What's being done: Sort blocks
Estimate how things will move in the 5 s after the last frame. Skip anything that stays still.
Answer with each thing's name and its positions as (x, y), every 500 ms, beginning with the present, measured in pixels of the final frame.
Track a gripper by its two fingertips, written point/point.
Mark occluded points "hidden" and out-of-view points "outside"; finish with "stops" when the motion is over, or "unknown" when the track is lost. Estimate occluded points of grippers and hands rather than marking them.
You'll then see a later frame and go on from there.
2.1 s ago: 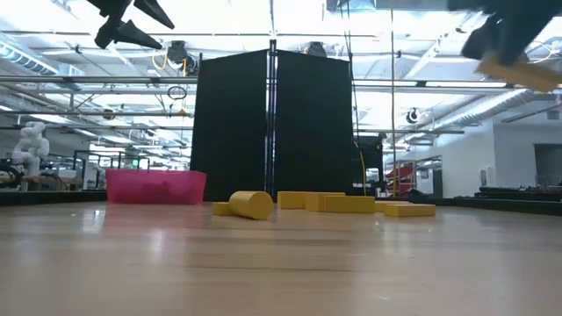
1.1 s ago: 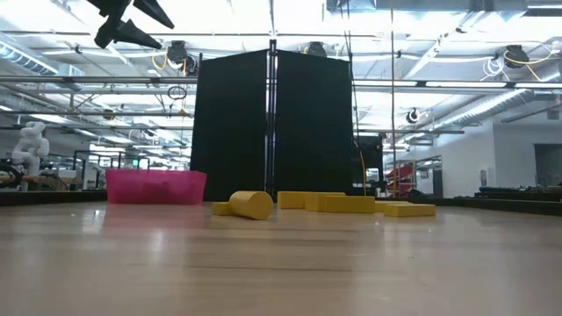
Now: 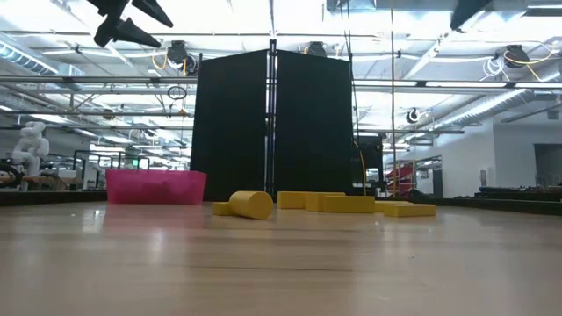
flat yellow block: (388, 205) (388, 205) (388, 205) (390, 204) (390, 195) (399, 142) (417, 76) hidden hidden hidden hidden
robot's left gripper: (160, 45)/(172, 26) (160, 44)/(172, 25) (160, 44)/(172, 25) (158, 47)/(170, 28) (153, 52)/(167, 35) stops
robot's right gripper: (455, 23)/(452, 29) (392, 72)/(391, 74) (395, 157)/(390, 155) (389, 199)/(387, 196) (389, 207)/(388, 206) (372, 145)/(372, 145) (454, 70)/(453, 75) outside outside outside outside

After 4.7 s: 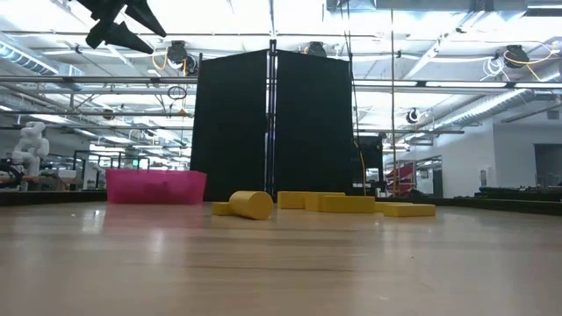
flat yellow block: (410, 211) (410, 211) (410, 211) (409, 206) (401, 182) (393, 158) hidden hidden hidden hidden hidden
robot's right gripper: outside outside (422, 86)/(411, 86) (411, 166)/(390, 161) (418, 225)/(396, 218) (406, 208)/(399, 206) (435, 80)/(430, 84) outside outside outside outside

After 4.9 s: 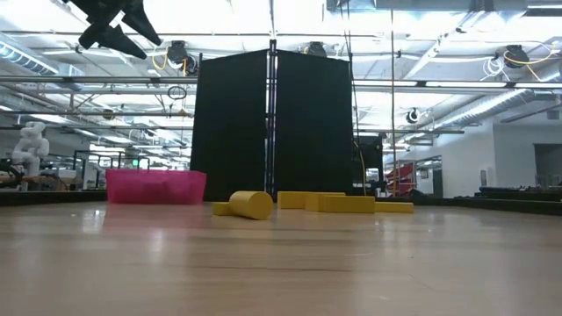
long yellow block: (348, 205) (348, 205) (348, 205) (348, 205) (355, 178) (374, 111) (529, 58) hidden hidden hidden hidden
robot's right gripper: outside (447, 74)/(453, 85) (342, 111)/(346, 115) (346, 188)/(344, 184) (352, 212)/(352, 211) (376, 122)/(376, 123) outside outside outside outside outside

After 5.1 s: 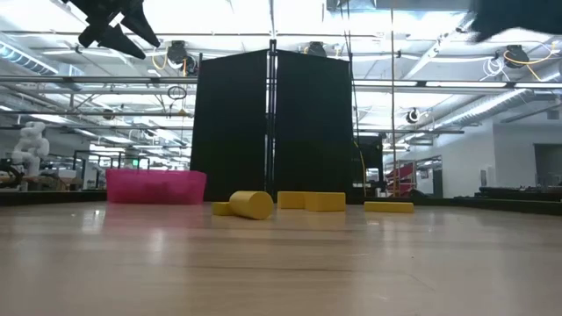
flat yellow block: (389, 207) (389, 207) (389, 207) (389, 207) (389, 206) (405, 113) hidden hidden hidden hidden hidden
robot's right gripper: (476, 31)/(479, 41) (387, 105)/(392, 107) (388, 176)/(388, 172) (386, 210)/(385, 202) (388, 212)/(388, 210) (379, 121)/(378, 123) (560, 20)/(553, 32) outside outside outside outside

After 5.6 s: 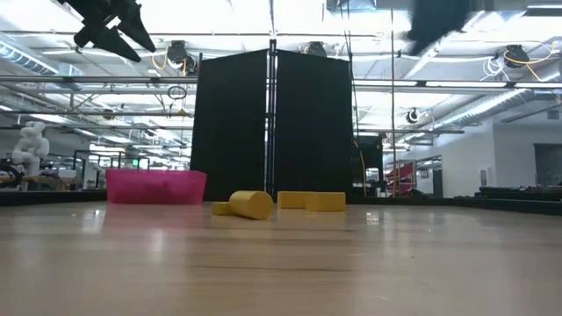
thick yellow block: (325, 202) (325, 202) (325, 202) (325, 202) (325, 202) (325, 202) (333, 196) (362, 126) (394, 28) hidden hidden
robot's right gripper: (411, 40)/(415, 55) (322, 105)/(320, 106) (329, 183)/(315, 175) (324, 201)/(311, 191) (320, 200)/(309, 189) (317, 201)/(308, 191) (326, 213)/(319, 207) (320, 148)/(316, 147) (459, 0)/(454, 11) outside outside

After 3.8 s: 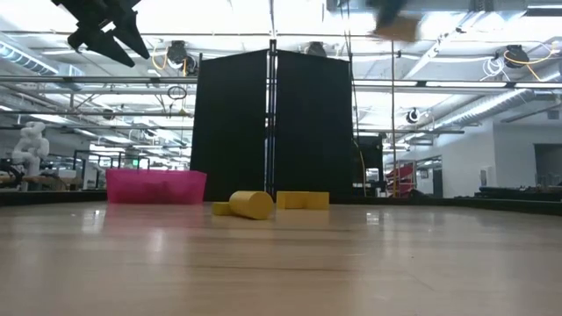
small yellow block: (318, 200) (318, 200) (318, 200) (318, 200) (318, 200) (318, 200) (318, 200) (318, 200) (319, 200) (325, 193) (331, 162)
robot's right gripper: (373, 34)/(368, 41) outside outside outside outside (432, 37)/(449, 70) (311, 94)/(326, 104) (315, 176)/(325, 172) (313, 203)/(323, 198) (322, 201)/(326, 199) (336, 139)/(339, 141)

